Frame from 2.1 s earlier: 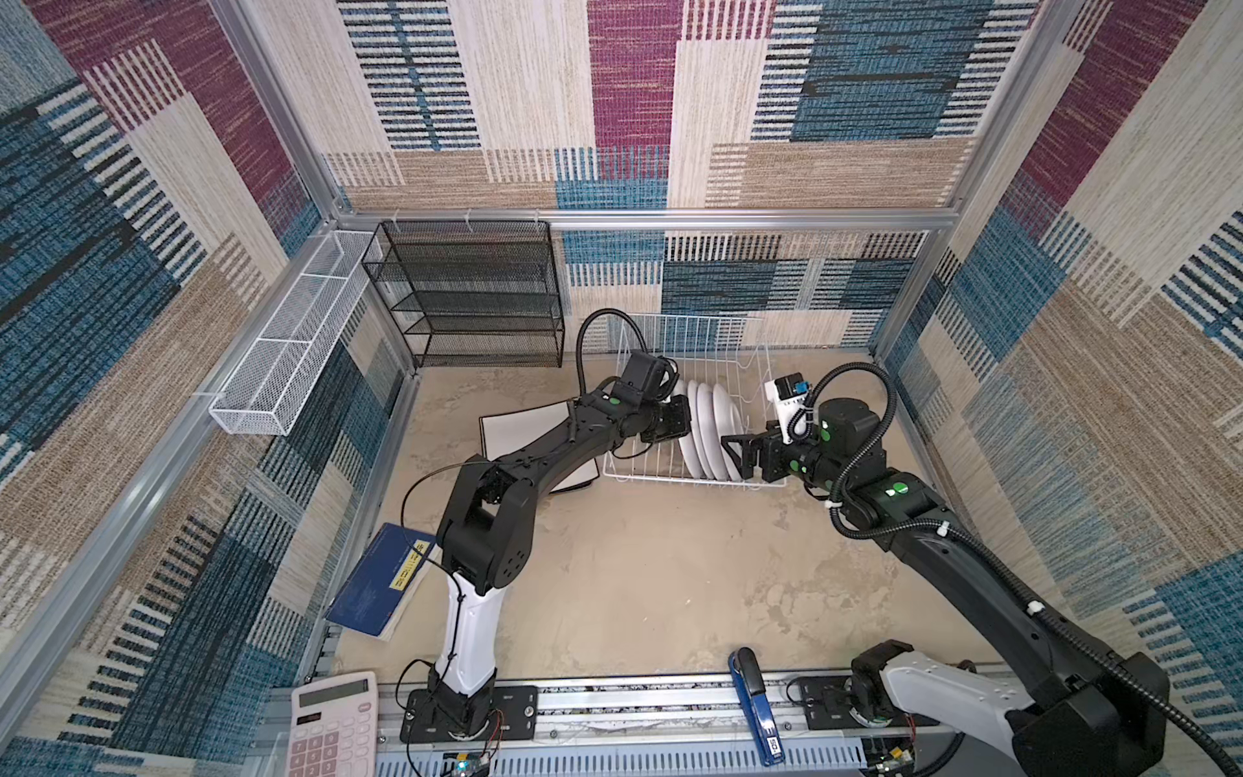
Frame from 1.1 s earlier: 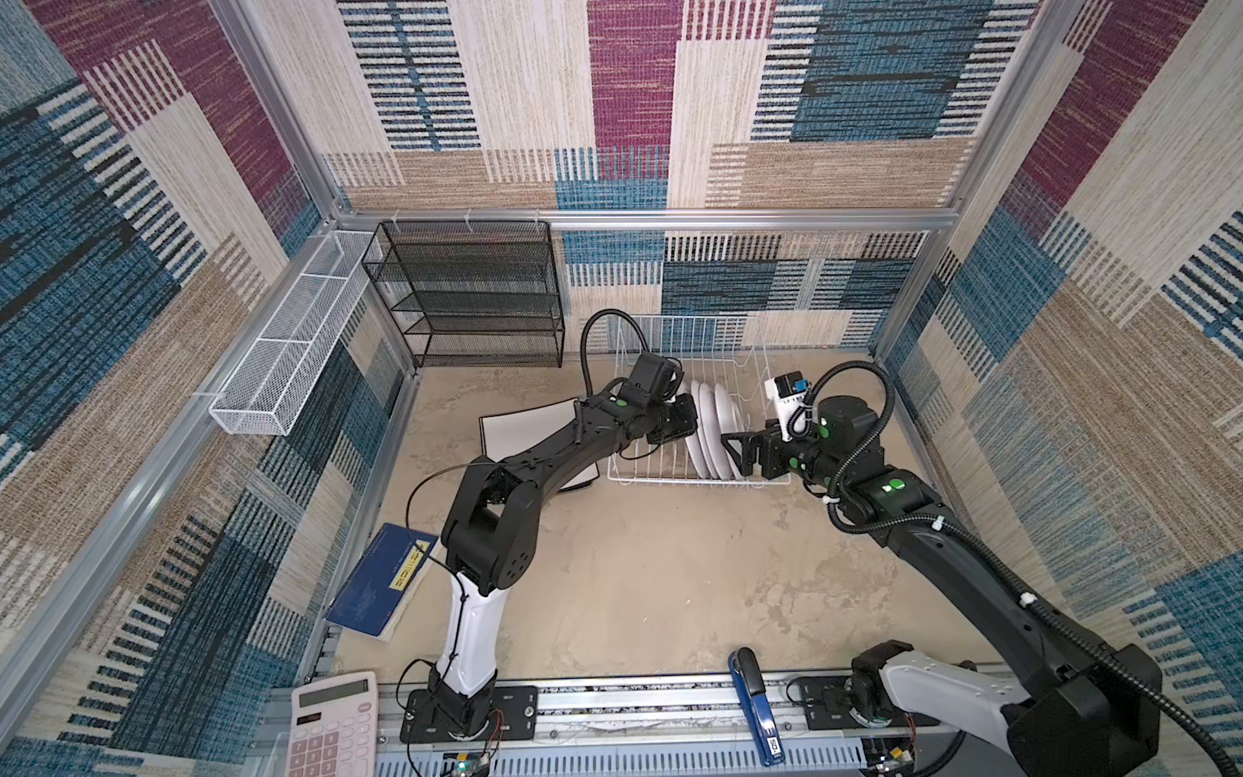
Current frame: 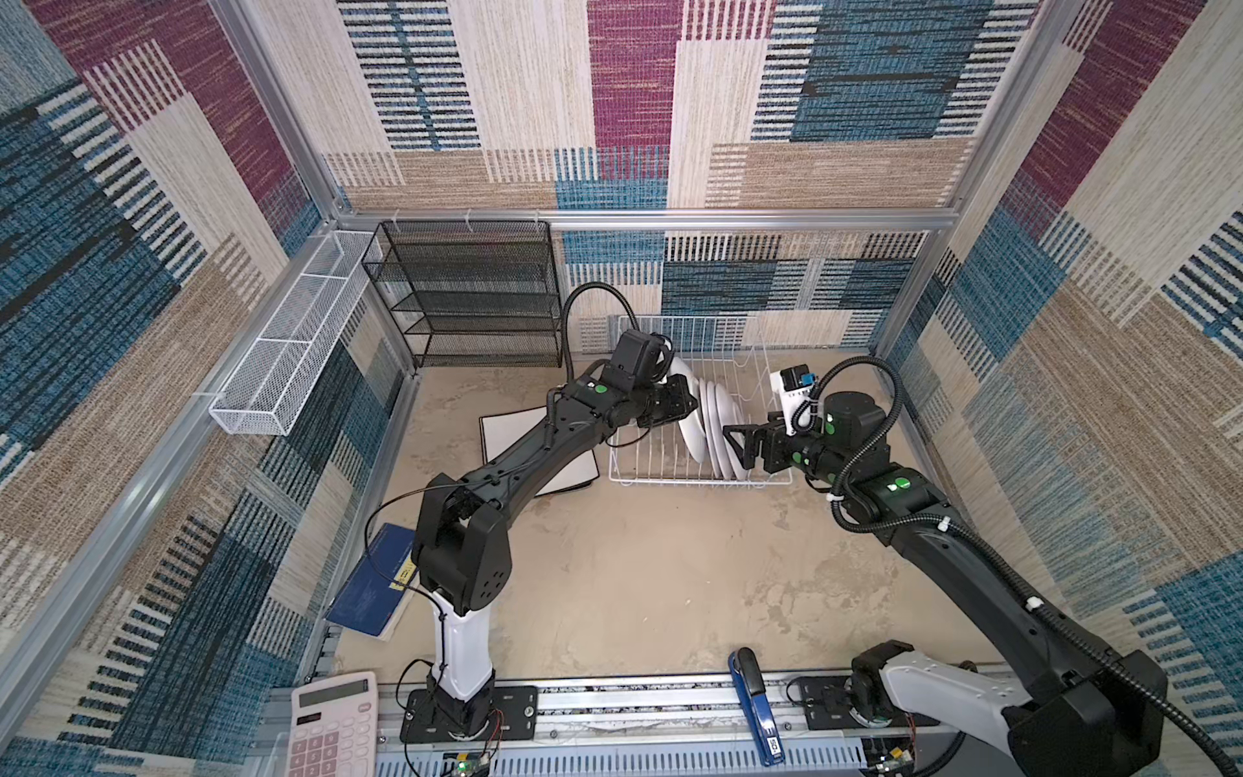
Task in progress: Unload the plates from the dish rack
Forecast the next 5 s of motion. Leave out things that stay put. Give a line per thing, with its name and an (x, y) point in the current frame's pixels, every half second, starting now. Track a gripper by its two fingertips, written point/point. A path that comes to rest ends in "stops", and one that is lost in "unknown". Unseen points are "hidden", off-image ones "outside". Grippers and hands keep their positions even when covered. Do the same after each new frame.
white plate with orange sunburst: (688, 410) (672, 397) (653, 380) (632, 355) (615, 340) (618, 371) (632, 388) (647, 392) (651, 391) (644, 386) (641, 386)
robot's left gripper: (692, 404)/(696, 403) (680, 397)/(684, 396) (658, 379)/(662, 378) (630, 365)/(634, 365) (611, 369)/(615, 371) (601, 402)/(604, 406) (626, 420)/(628, 425) (641, 421)/(642, 425) (644, 419)/(644, 423) (636, 415)/(636, 419) (633, 416)/(634, 420)
robot's right gripper: (725, 429)/(768, 417) (726, 426)/(769, 414) (724, 417)/(767, 406) (723, 384)/(764, 378) (720, 346)/(753, 355) (713, 342)/(736, 358) (688, 349)/(708, 366) (669, 380)/(687, 392) stops

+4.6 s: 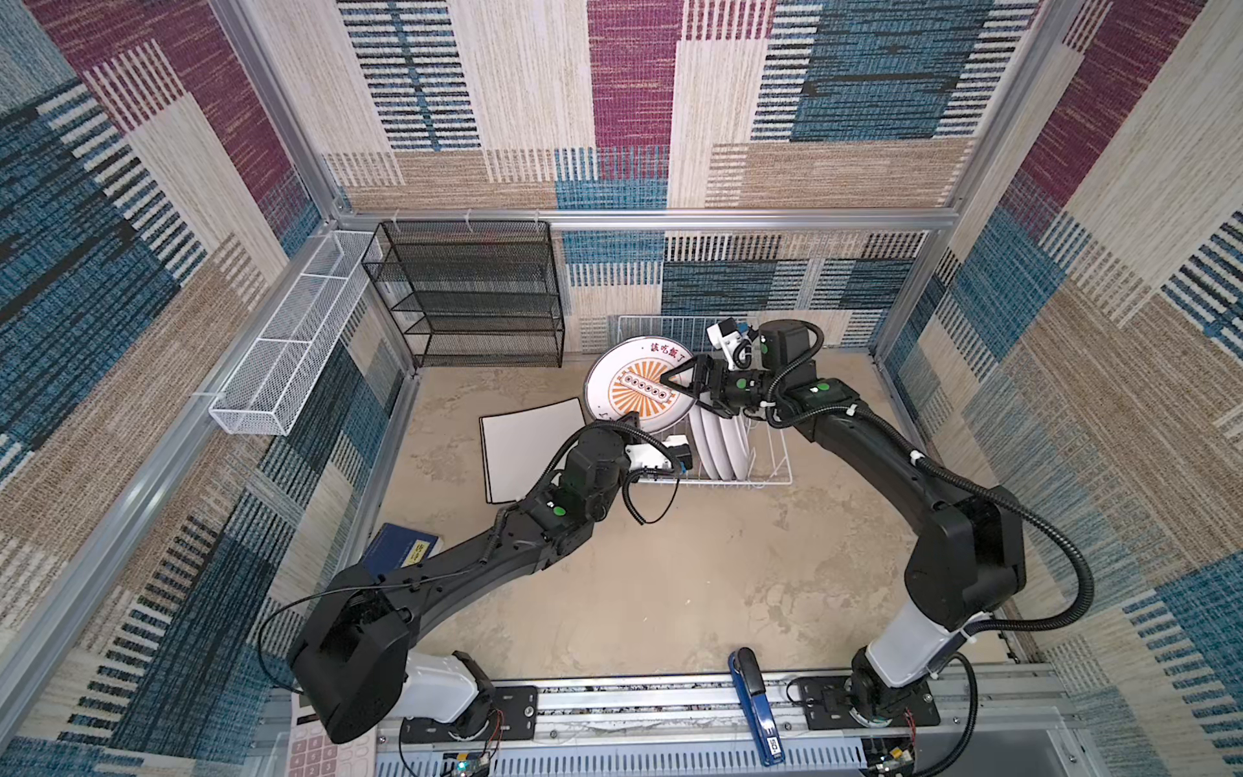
white plate with orange sunburst: (641, 385) (641, 387) (640, 388) (641, 386) (656, 371) (679, 354) (677, 359) (675, 363) (674, 367) (663, 380) (650, 396)
robot's left gripper: (634, 414)/(635, 418) (633, 416)/(634, 420) (633, 417)/(634, 421) (632, 419)/(632, 422) (622, 397)/(634, 435) (575, 357)/(623, 395) (592, 356)/(625, 357) (640, 374)/(655, 370) (650, 379)/(652, 378) (634, 370)/(637, 369) (619, 388)/(622, 387)
robot's right gripper: (662, 378)/(686, 395) (668, 376)/(682, 387) (664, 380)/(672, 387) (669, 388)/(670, 389) (691, 367)/(693, 369) (710, 355)/(712, 357) (709, 359)/(710, 361) (705, 365)/(706, 366) (704, 366)/(704, 368) (710, 359)/(726, 367) (732, 381)/(766, 368)

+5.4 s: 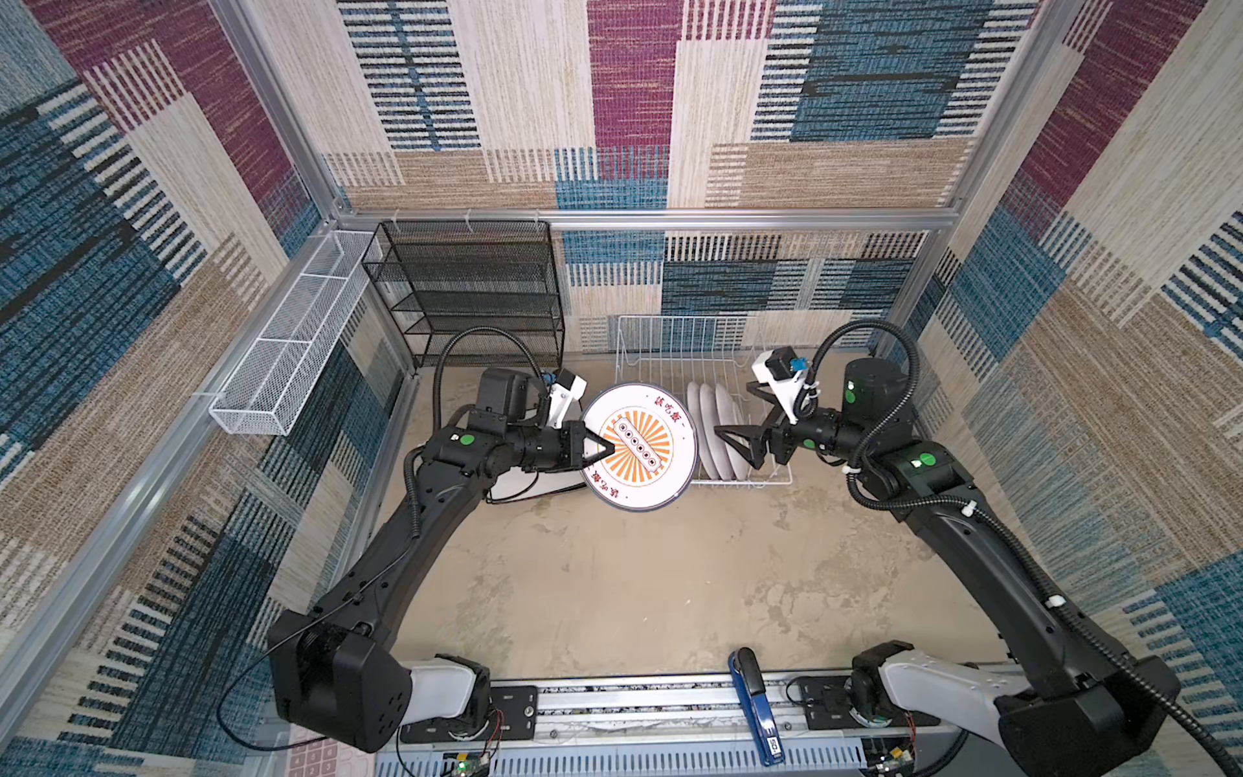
white plate with orange sunburst: (637, 447) (633, 492) (630, 537) (628, 547) stops
robot's left gripper: (609, 450)/(612, 449) (603, 518)/(606, 518) (604, 548)/(607, 547) (606, 550)/(609, 548) (597, 552)/(608, 546) (589, 555)/(610, 544) (576, 544)/(601, 533) (570, 548)/(597, 537) (567, 544)/(595, 534) (570, 500)/(598, 492) (607, 428)/(637, 424)
robot's right gripper: (715, 429)/(745, 389) (694, 476)/(721, 432) (692, 508)/(717, 463) (690, 507)/(715, 462) (689, 500)/(714, 455) (688, 496)/(714, 451) (687, 489)/(716, 445) (688, 473)/(720, 430) (692, 456)/(730, 415) (705, 429)/(750, 395) (741, 422)/(788, 403)

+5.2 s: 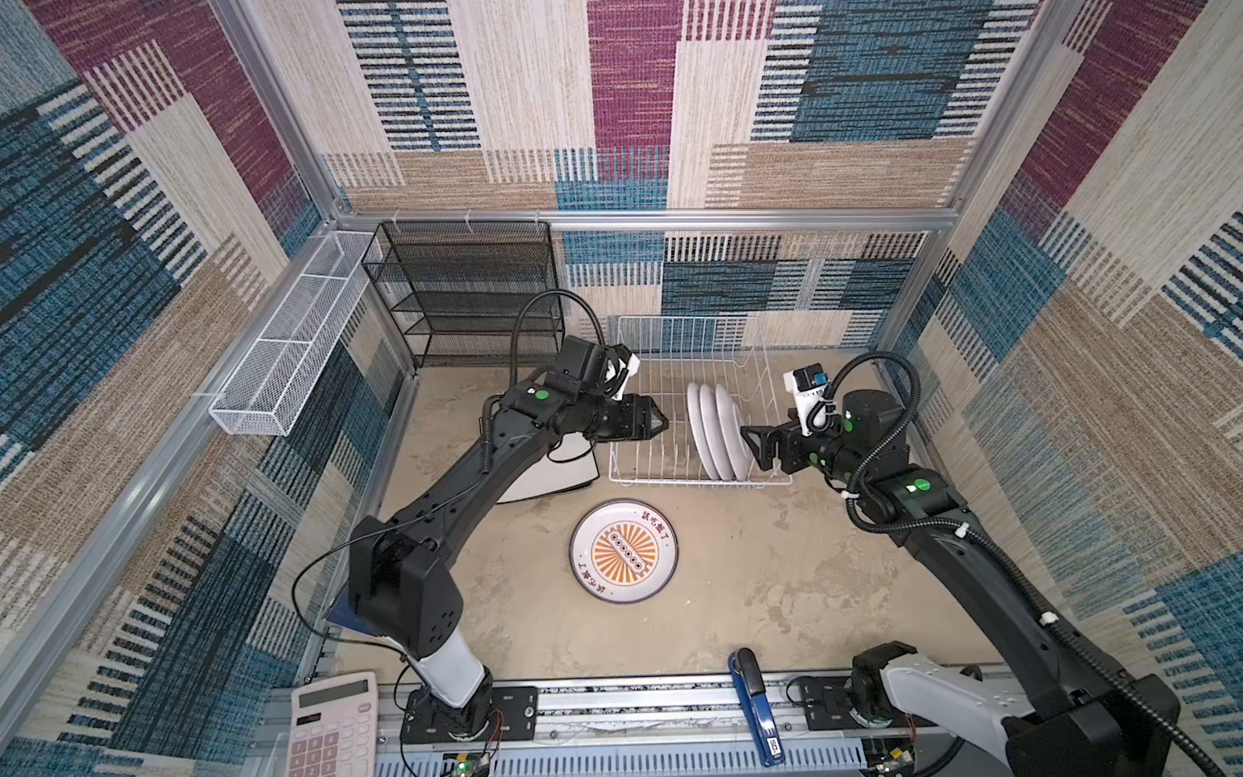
white plate with red characters: (703, 429) (703, 429) (703, 429) (703, 429) (703, 429) (703, 427) (697, 418) (685, 409) (663, 391) (638, 371) (602, 370)
robot's left gripper: (637, 426)/(667, 424) (676, 422)/(698, 419) (683, 425)/(699, 421) (693, 425)/(706, 422) (706, 427)/(709, 426) (706, 423)/(709, 422) (702, 414)/(705, 413) (693, 405)/(696, 404) (674, 395)/(677, 394) (642, 379)/(645, 379) (597, 406)/(601, 408)
robot's right gripper: (742, 429)/(788, 413) (746, 429)/(792, 415) (749, 426)/(796, 412) (747, 426)/(793, 412) (746, 425)/(793, 411) (745, 422)/(792, 408) (745, 419)/(792, 404) (746, 414)/(792, 400) (741, 410)/(786, 397) (727, 388)/(764, 383) (707, 356)/(731, 360)

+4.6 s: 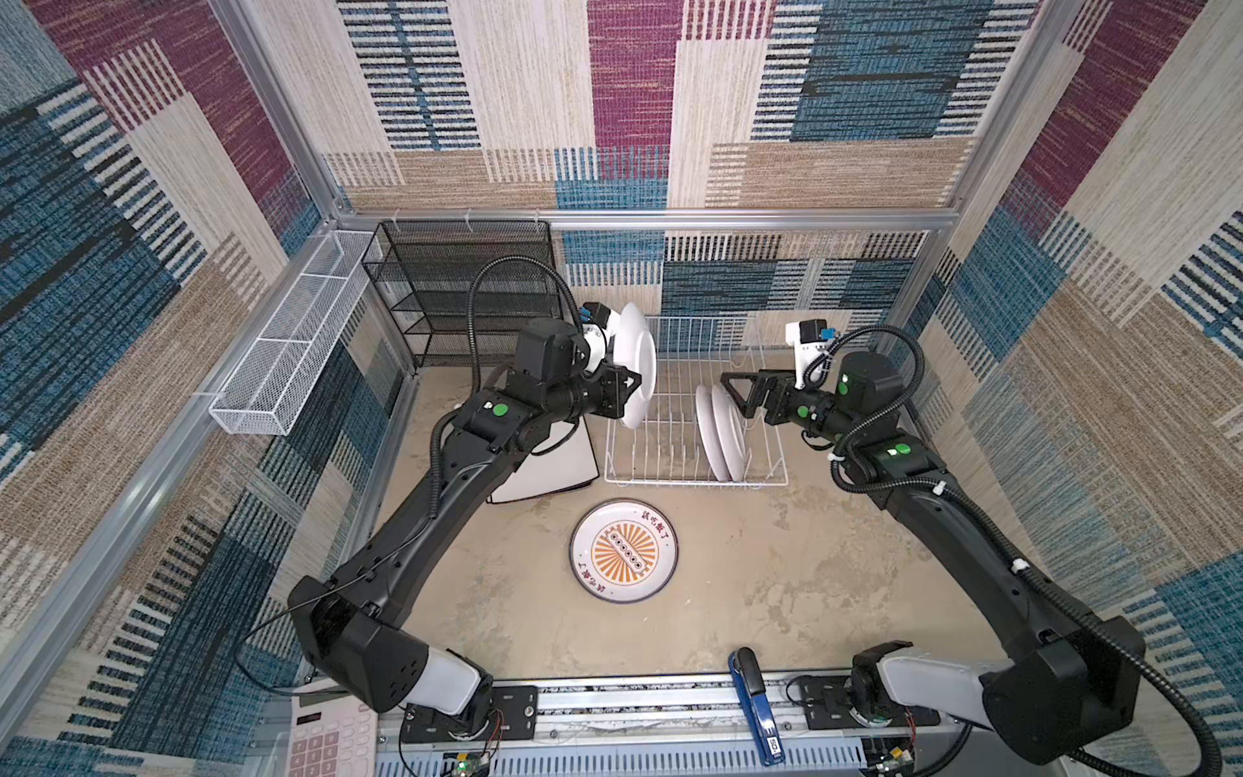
white plate with red characters: (633, 367) (594, 371) (596, 398) (605, 418) (610, 420) (609, 420) (613, 414) (641, 388) (670, 372) (670, 378) (667, 385)
robot's left gripper: (635, 378)/(638, 379) (592, 408)/(596, 411) (588, 435)/(591, 439) (593, 451)/(594, 455) (596, 450)/(596, 454) (596, 450)/(596, 454) (594, 437)/(596, 455) (579, 422)/(599, 464) (554, 390)/(604, 427) (557, 389)/(599, 392) (598, 400)/(624, 391)
robot's right gripper: (723, 376)/(758, 374) (703, 355)/(724, 361) (682, 357)/(701, 368) (642, 382)/(662, 391) (637, 403)/(649, 409) (643, 408)/(646, 410) (641, 405)/(644, 406) (681, 374)/(683, 376) (705, 366)/(706, 367) (707, 371)/(708, 373) (701, 377)/(703, 379)

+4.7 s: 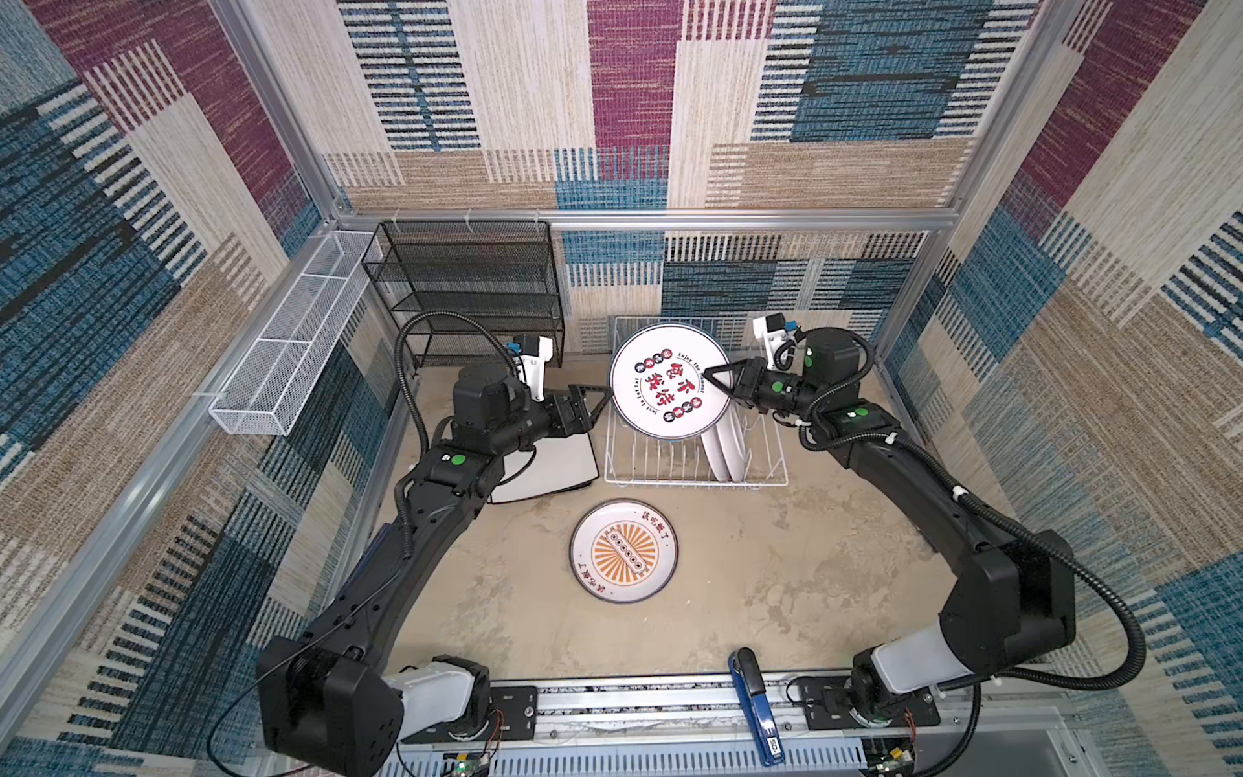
white plate with red characters: (670, 381) (665, 388) (659, 394) (654, 392) (652, 390) (649, 390) (624, 436) (606, 490) (592, 550) (606, 548) (612, 550)
robot's left gripper: (576, 395)/(610, 391) (608, 401)/(628, 389) (621, 400)/(631, 393) (626, 397)/(629, 394) (626, 395)/(627, 393) (618, 391)/(620, 390) (592, 423)/(594, 422) (569, 507)/(572, 506) (564, 548)/(567, 547) (578, 549)/(581, 547) (584, 550)/(587, 548)
robot's right gripper: (705, 372)/(707, 374) (698, 379)/(700, 381) (691, 383)/(692, 384) (686, 380)/(688, 381) (685, 377)/(690, 381) (697, 364)/(721, 369) (692, 407)/(725, 381) (688, 463)/(719, 421) (690, 479)/(721, 437) stops

